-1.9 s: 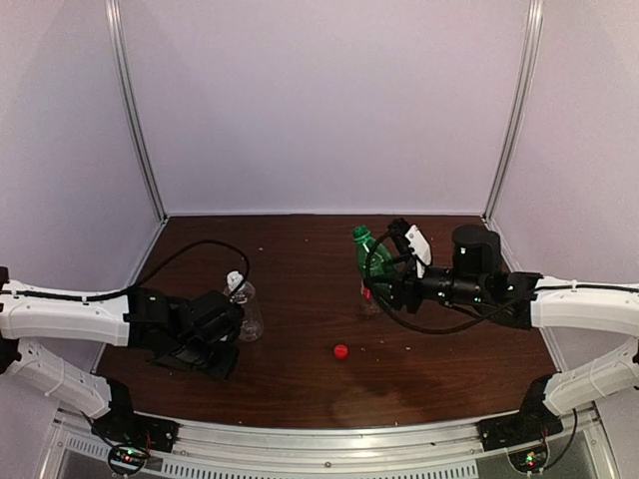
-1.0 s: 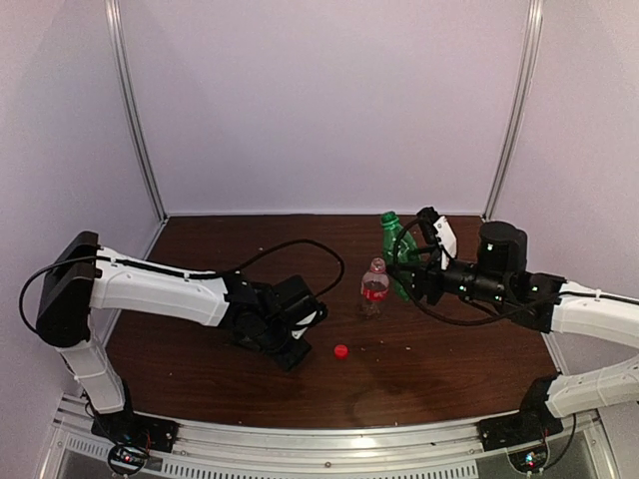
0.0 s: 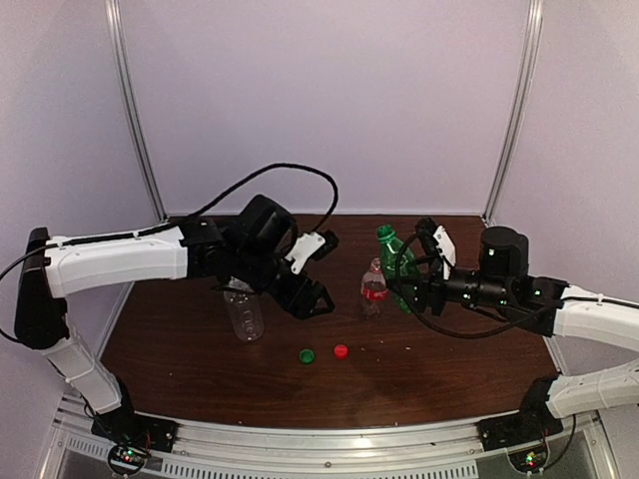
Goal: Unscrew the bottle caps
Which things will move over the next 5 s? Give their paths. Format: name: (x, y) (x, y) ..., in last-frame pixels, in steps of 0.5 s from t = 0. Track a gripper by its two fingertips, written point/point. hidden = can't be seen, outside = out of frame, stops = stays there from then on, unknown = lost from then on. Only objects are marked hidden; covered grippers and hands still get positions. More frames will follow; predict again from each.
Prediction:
green plastic bottle: (397, 268) (379, 279) (375, 280) (373, 279) (370, 277) (345, 265) (324, 277) (316, 289) stops
robot's left gripper: (312, 291)/(332, 309) (336, 225)/(351, 237) (359, 241)/(367, 245) (362, 243)/(366, 245) (361, 241)/(365, 242) (339, 234)/(346, 237) (324, 252)/(333, 257) (318, 264)/(327, 270) (316, 264)/(330, 272) (306, 241)/(329, 255) (244, 245)/(272, 262)
robot's right gripper: (387, 284)/(398, 269) (371, 297)/(377, 280) (367, 295)/(371, 279) (365, 294)/(370, 278) (362, 292)/(371, 271) (363, 293)/(380, 268) (366, 289)/(387, 265) (367, 287)/(388, 263) (367, 288)/(389, 264) (367, 288)/(389, 264) (365, 292)/(389, 271)

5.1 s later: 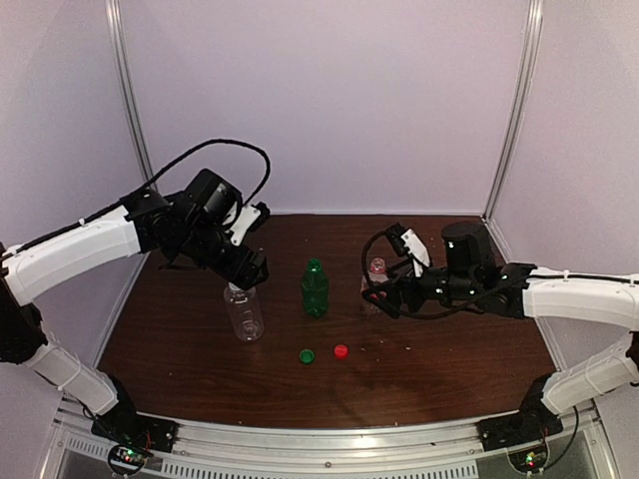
clear unlabeled bottle: (243, 309) (243, 312) (257, 309) (293, 297) (329, 285) (340, 282) (340, 283) (340, 284) (340, 283) (339, 280) (340, 270)
white bottle cap: (236, 279) hidden hidden hidden (303, 239) (303, 240) (305, 241) (306, 243) (309, 237) (312, 228) (315, 217)
robot's left gripper: (238, 259)/(266, 276) (233, 279)/(253, 291) (242, 282)/(253, 288) (287, 249)/(293, 254) (312, 239)/(316, 243) (314, 233)/(319, 235) (312, 235)/(320, 233) (302, 221)/(321, 223) (311, 214)/(307, 231) (319, 218)/(314, 228) (319, 209)/(322, 212)
robot's right gripper: (364, 294)/(387, 273) (360, 294)/(382, 275) (358, 292)/(379, 274) (342, 292)/(353, 266) (331, 299)/(338, 269) (326, 292)/(332, 276) (327, 289)/(340, 271) (328, 300)/(335, 281) (329, 296)/(329, 280) (328, 296)/(326, 280) (327, 277)/(334, 263)

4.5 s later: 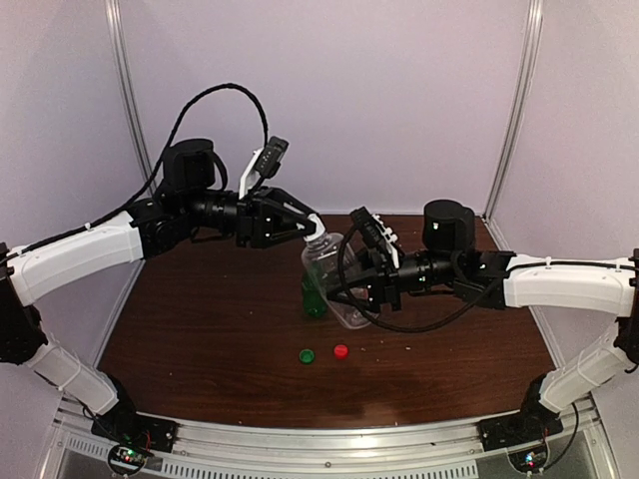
clear unlabeled bottle: (338, 279) (341, 269) (345, 266) (345, 271) (343, 272) (342, 272) (349, 263) (354, 257) (347, 268) (340, 277) (340, 270)
white bottle cap: (313, 228) (316, 217) (319, 216) (317, 221) (317, 221) (317, 221) (324, 213) (333, 206) (323, 215) (314, 223) (316, 217)
robot's left gripper: (319, 219)/(314, 228) (319, 209)/(323, 211) (316, 203)/(331, 202) (321, 202)/(318, 218) (321, 216)/(313, 229) (321, 208)/(321, 214) (324, 204)/(330, 203) (325, 209)/(335, 208) (322, 201)/(318, 218) (323, 212)/(313, 228) (322, 206)/(323, 210)
robot's right gripper: (328, 296)/(326, 280) (328, 275)/(335, 261) (332, 273)/(343, 259) (333, 296)/(334, 278) (333, 299)/(331, 282) (330, 286)/(334, 270) (335, 272)/(345, 259) (339, 268)/(349, 253) (334, 291)/(335, 274) (331, 294)/(327, 277) (327, 276)/(332, 262)

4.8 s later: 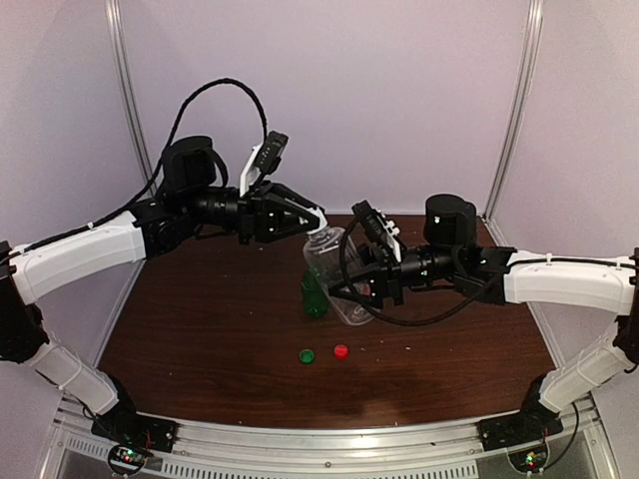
clear unlabeled bottle: (339, 274) (342, 262) (342, 264) (338, 276) (336, 276) (338, 257) (345, 251) (343, 256) (340, 263) (337, 269) (340, 255)
white bottle cap: (315, 221) (319, 211) (318, 213) (313, 223) (312, 221) (318, 202) (325, 198) (322, 202) (318, 206) (315, 210) (319, 200)
robot's left gripper: (322, 216)/(319, 222) (321, 207)/(327, 206) (323, 206)/(333, 206) (322, 202)/(312, 220) (321, 213)/(312, 226) (324, 200)/(327, 203) (327, 201)/(339, 200) (320, 195)/(319, 205) (323, 202)/(312, 215) (325, 208)/(320, 214) (324, 197)/(332, 196)
robot's right gripper: (330, 291)/(327, 275) (329, 269)/(340, 256) (329, 274)/(337, 258) (330, 293)/(327, 276) (328, 293)/(323, 277) (327, 268)/(333, 254) (329, 260)/(341, 246) (330, 280)/(333, 263) (327, 290)/(323, 274) (327, 284)/(324, 269) (327, 262)/(338, 248)

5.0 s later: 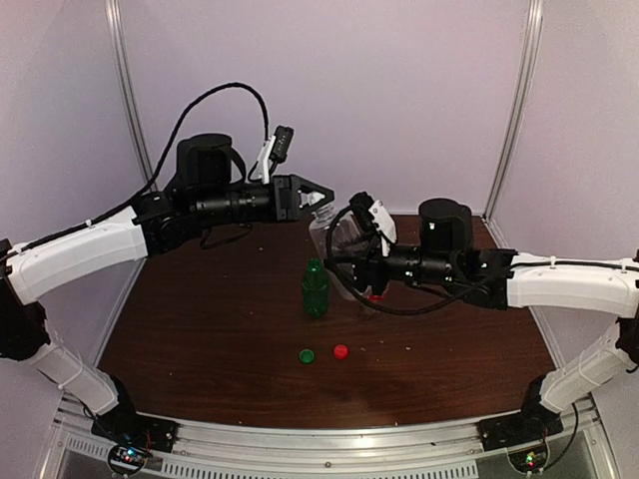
clear unlabeled bottle: (340, 253) (347, 249) (349, 260) (335, 273) (335, 271) (339, 254) (340, 254) (336, 270) (329, 278) (332, 266) (339, 258)
white bottle cap: (319, 199) (327, 196) (326, 205) (312, 217) (311, 213) (318, 198) (320, 198) (311, 214) (304, 221) (309, 209) (316, 204)
robot's left gripper: (324, 197)/(332, 196) (331, 201)/(342, 199) (319, 193)/(321, 199) (323, 200)/(310, 215) (322, 207)/(317, 214) (323, 194)/(331, 193) (324, 203)/(340, 205) (312, 189)/(309, 206) (319, 209)/(307, 224) (319, 210)/(313, 219) (320, 191)/(327, 190)
robot's right gripper: (327, 262)/(339, 248) (332, 258)/(344, 244) (334, 273)/(340, 257) (327, 290)/(323, 274) (325, 285)/(322, 271) (324, 261)/(335, 249) (325, 263)/(334, 249) (326, 286)/(325, 269) (321, 296)/(315, 281) (322, 291)/(317, 276) (323, 261)/(336, 246)

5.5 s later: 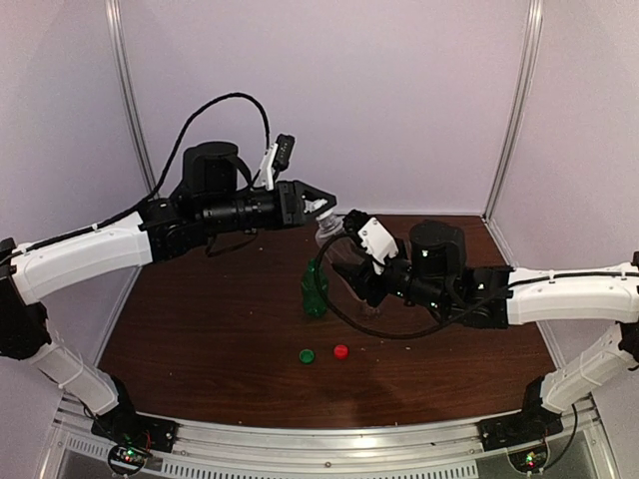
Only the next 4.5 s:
clear unlabeled bottle: (346, 257) (353, 256) (357, 256) (362, 245) (368, 239) (366, 244) (365, 246) (365, 247) (362, 252) (355, 260)
white bottle cap: (321, 208) (323, 209) (317, 212) (292, 229) (258, 305) (255, 336) (258, 344) stops
robot's left gripper: (324, 202)/(333, 200) (327, 205)/(335, 200) (313, 208)/(321, 201) (288, 217)/(298, 213) (254, 304)/(264, 307) (254, 331)/(264, 335) (255, 337)/(265, 341) (253, 336)/(268, 342) (242, 311)/(272, 323) (251, 218)/(274, 230)
robot's right gripper: (336, 265)/(352, 248) (344, 263)/(361, 245) (350, 263)/(367, 244) (355, 253)/(374, 234) (358, 249)/(376, 231) (353, 256)/(371, 239) (354, 258)/(371, 242) (354, 259)/(371, 243) (351, 264)/(368, 247) (338, 277)/(351, 256)

